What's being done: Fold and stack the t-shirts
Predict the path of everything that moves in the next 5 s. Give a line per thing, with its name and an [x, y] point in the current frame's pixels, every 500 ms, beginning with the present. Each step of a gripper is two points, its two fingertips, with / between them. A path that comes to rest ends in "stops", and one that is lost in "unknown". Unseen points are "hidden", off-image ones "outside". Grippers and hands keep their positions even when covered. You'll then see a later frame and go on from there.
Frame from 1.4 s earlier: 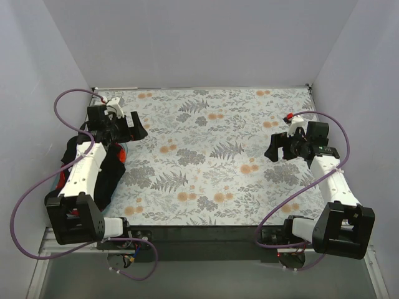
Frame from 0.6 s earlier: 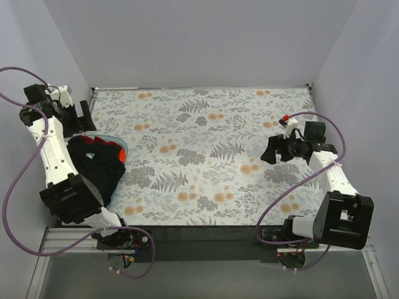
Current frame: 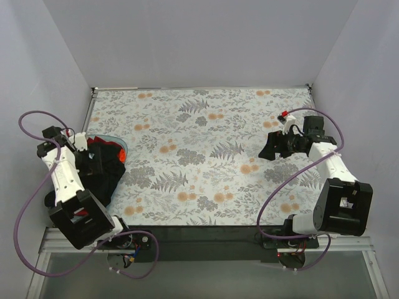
black t-shirt: [92, 174] [87, 138] [81, 103] [179, 74] [230, 146] [232, 148] [232, 148] [232, 148] [235, 143] [242, 102] [230, 120]
robot's left gripper: [78, 180]/[103, 176] [84, 172]/[86, 172] [62, 111]/[64, 111] [144, 46]/[146, 46] [174, 133]/[188, 138] [186, 141]/[198, 148] [197, 125]/[210, 129] [206, 120]/[219, 122] [221, 120]/[223, 120] [217, 83]/[218, 84] [172, 95]/[174, 103]
robot's right gripper: [259, 155]/[272, 151] [258, 156]/[271, 153] [258, 156]/[271, 153] [259, 154]/[272, 150] [271, 143]/[286, 139] [266, 139]/[279, 138] [263, 136]/[276, 136] [259, 141]/[269, 141] [257, 146]/[259, 146] [274, 100]/[274, 100] [254, 150]/[262, 128]

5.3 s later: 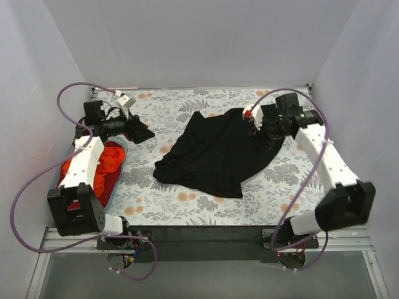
black t-shirt: [217, 153] [217, 153] [218, 154] [218, 155] [216, 156] [219, 160] stops
robot's left gripper: [148, 127]/[156, 134] [187, 143]/[194, 148] [198, 130]/[205, 138] [192, 132]/[197, 138] [168, 122]/[169, 122] [153, 122]/[160, 122] [161, 108]/[173, 110] [165, 116]/[178, 117] [162, 115]/[176, 117] [158, 115]/[172, 118] [175, 116]/[176, 116]
robot's right gripper: [250, 151]/[255, 139] [252, 155]/[255, 151] [253, 161]/[256, 159] [255, 168]/[258, 165] [258, 173]/[261, 169] [259, 191]/[261, 182] [280, 133]/[289, 130] [282, 127]/[291, 124] [281, 126]/[284, 125] [281, 126]/[281, 126] [279, 127]/[279, 127]

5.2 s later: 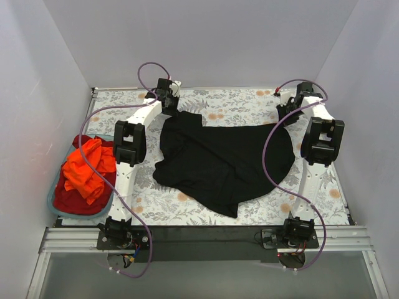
black t-shirt: [220, 161] [217, 129] [223, 62] [220, 78] [222, 78] [207, 146] [214, 188] [214, 188] [210, 165] [208, 157] [208, 158]
robot's left gripper: [175, 115]/[176, 115] [154, 70]/[155, 70] [129, 4]/[130, 5] [121, 0]/[123, 1] [107, 4]/[109, 4] [9, 100]/[14, 102] [89, 79]/[91, 80] [152, 118]/[153, 118] [158, 98]/[159, 98] [156, 94]/[158, 94] [160, 98]/[172, 103]
robot's right gripper: [278, 127]/[278, 127] [293, 88]/[293, 88] [330, 35]/[330, 35] [331, 25]/[331, 25] [357, 19]/[357, 19] outside [357, 79]/[357, 79] [293, 123]/[293, 123] [285, 112]/[285, 112] [281, 103]/[283, 102] [283, 116]/[291, 112]

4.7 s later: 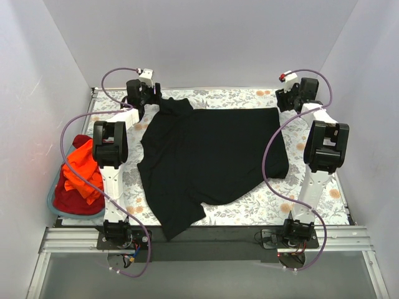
black t-shirt: [208, 158] [208, 158] [208, 158] [208, 158] [208, 158] [210, 159] [212, 161] [212, 161] [213, 161] [215, 164] [216, 165]
robot's left gripper: [150, 92]/[161, 94] [205, 112]/[213, 124] [214, 139]/[223, 151] [195, 126]/[207, 137] [195, 126]/[207, 137] [193, 129]/[204, 140] [182, 138]/[192, 145] [165, 191]/[167, 197] [155, 202]/[156, 207] [150, 202]/[150, 206] [172, 145]/[176, 153]
robot's right gripper: [278, 104]/[288, 100] [284, 132]/[286, 131] [285, 161]/[291, 161] [281, 166]/[286, 168] [282, 165]/[287, 166] [290, 179]/[290, 179] [298, 186]/[301, 184] [280, 188]/[282, 187] [279, 194]/[280, 192] [286, 198]/[287, 196] [282, 159]/[287, 154]

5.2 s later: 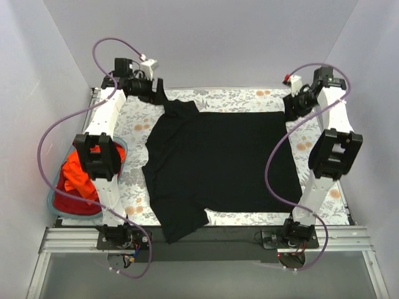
black t-shirt: [216, 165] [216, 165] [216, 165] [216, 165] [216, 164] [216, 164] [216, 162] [216, 162] [216, 165] [217, 173] [217, 176]
robot's left gripper: [158, 99]/[170, 102] [156, 96]/[168, 93] [157, 103]/[170, 101] [155, 104]/[170, 102] [161, 104]/[174, 103] [172, 100]/[173, 100] [174, 89]/[175, 89] [170, 95]/[171, 96] [167, 106]/[168, 107] [166, 131]/[167, 132] [169, 156]/[170, 157]
robot's right gripper: [284, 121]/[291, 117] [281, 114]/[291, 111] [278, 113]/[286, 111] [280, 113]/[280, 113] [279, 113]/[279, 113] [279, 113]/[279, 113] [279, 112]/[279, 112] [283, 113]/[283, 113] [283, 118]/[283, 118] [282, 133]/[282, 133] [282, 144]/[282, 144]

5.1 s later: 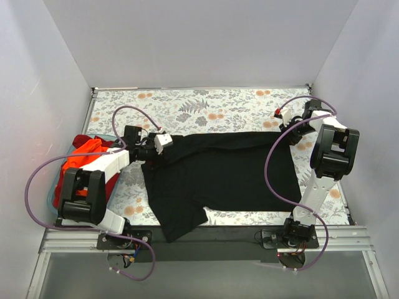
robot's left gripper: [166, 160]/[167, 163] [163, 154]/[165, 166] [174, 135]/[180, 141] [168, 149]/[176, 154] [177, 156]/[178, 157] [178, 180]/[179, 188] [159, 125]/[166, 127] [154, 133]/[160, 134] [153, 135]/[154, 135] [152, 126]/[157, 127] [167, 123]/[175, 127]
robot's right gripper: [283, 144]/[283, 144] [285, 150]/[289, 144] [284, 130]/[288, 127] [282, 134]/[286, 131] [282, 137]/[286, 134] [283, 137]/[286, 135] [282, 133]/[285, 130] [277, 137]/[281, 135] [278, 137]/[282, 135] [276, 129]/[284, 126] [291, 136]/[299, 137]

